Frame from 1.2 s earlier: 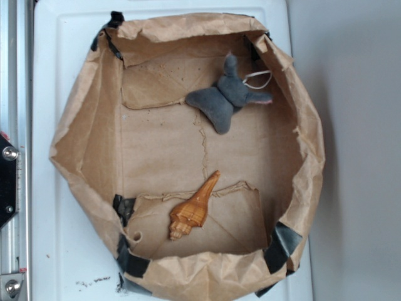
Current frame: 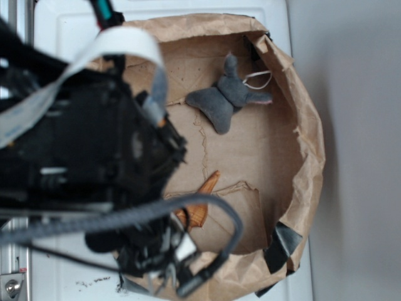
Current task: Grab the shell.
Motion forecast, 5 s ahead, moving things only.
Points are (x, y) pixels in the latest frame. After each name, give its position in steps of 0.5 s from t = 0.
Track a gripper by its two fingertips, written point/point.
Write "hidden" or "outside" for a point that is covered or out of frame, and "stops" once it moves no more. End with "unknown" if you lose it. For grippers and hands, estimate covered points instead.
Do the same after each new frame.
black robot gripper: (116, 169)/(145, 235) (158, 161)/(197, 214) (168, 168)/(206, 218) (160, 182)/(198, 228) (152, 196)/(190, 239) (155, 203)/(191, 242) (162, 204)/(197, 241) (166, 205)/(200, 238) (176, 208)/(202, 232) (176, 208)/(203, 230) (180, 208)/(209, 228)

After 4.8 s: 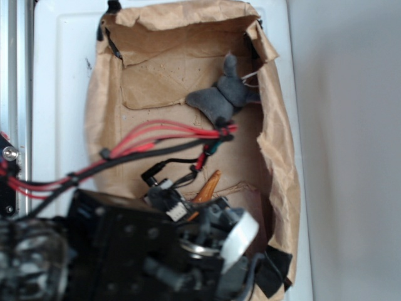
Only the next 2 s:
black robot gripper: (177, 208)/(205, 229) (184, 208)/(214, 227) (182, 204)/(211, 223) (172, 186)/(201, 208) (167, 163)/(196, 187)

